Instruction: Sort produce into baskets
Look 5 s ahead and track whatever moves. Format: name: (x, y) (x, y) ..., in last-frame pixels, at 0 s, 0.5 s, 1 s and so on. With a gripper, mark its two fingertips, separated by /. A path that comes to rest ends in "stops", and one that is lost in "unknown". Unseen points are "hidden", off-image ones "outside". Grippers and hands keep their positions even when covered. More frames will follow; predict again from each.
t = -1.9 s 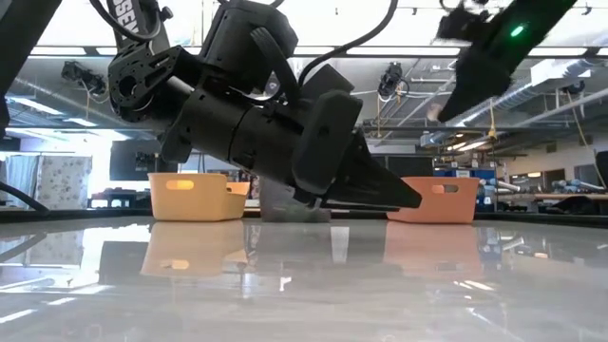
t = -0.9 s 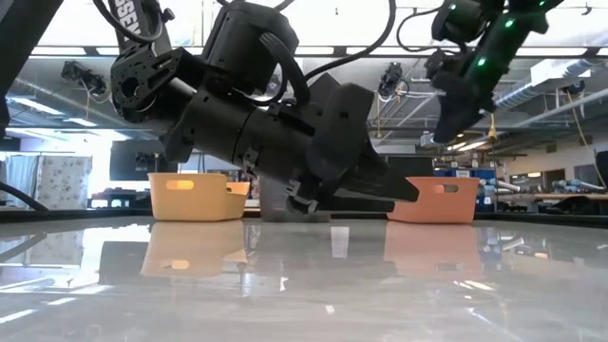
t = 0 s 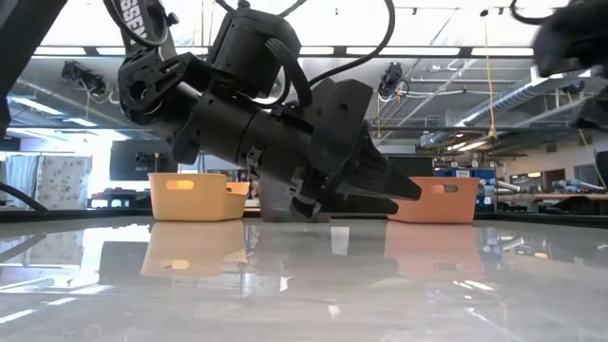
white garlic bulb: hidden hidden hidden (447, 141) (429, 145) hidden hidden hidden hidden hidden hidden
robot's left gripper: (398, 210)/(420, 195) (401, 203)/(422, 186) (402, 203)/(423, 186) (410, 175)/(418, 141) (362, 143)/(368, 124) (318, 141)/(324, 135) (269, 113)/(273, 105) (222, 97)/(222, 88) (207, 85)/(207, 82) (196, 80)/(196, 80) (196, 92)/(196, 92)
robot's right gripper: outside outside outside (484, 149)/(483, 149) (428, 146)/(430, 146) (415, 147)/(426, 146) (406, 73)/(408, 83) (427, 57)/(426, 58) (453, 46)/(452, 47) (462, 76)/(462, 76) (466, 70)/(466, 71)

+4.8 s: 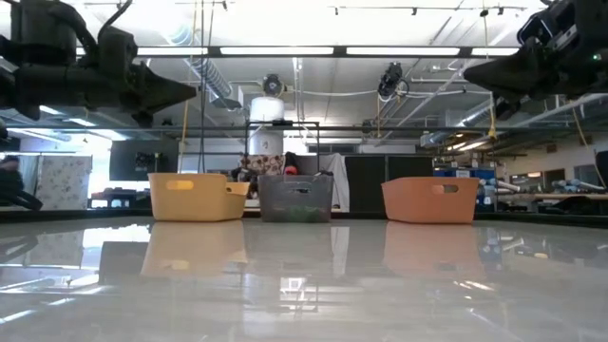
robot's left gripper: (197, 91)/(197, 91) (187, 82)/(187, 82) (178, 86)/(178, 86) (171, 94)/(171, 94) (171, 110)/(171, 110) (172, 120)/(172, 120) (171, 70)/(171, 69) (157, 30)/(157, 28) (160, 39)/(160, 37) (172, 122)/(172, 122) (172, 121)/(172, 121)
robot's right gripper: (464, 76)/(464, 76) (470, 76)/(470, 77) (471, 89)/(471, 90) (471, 89)/(471, 89) (469, 91)/(469, 92) (472, 87)/(471, 90) stops

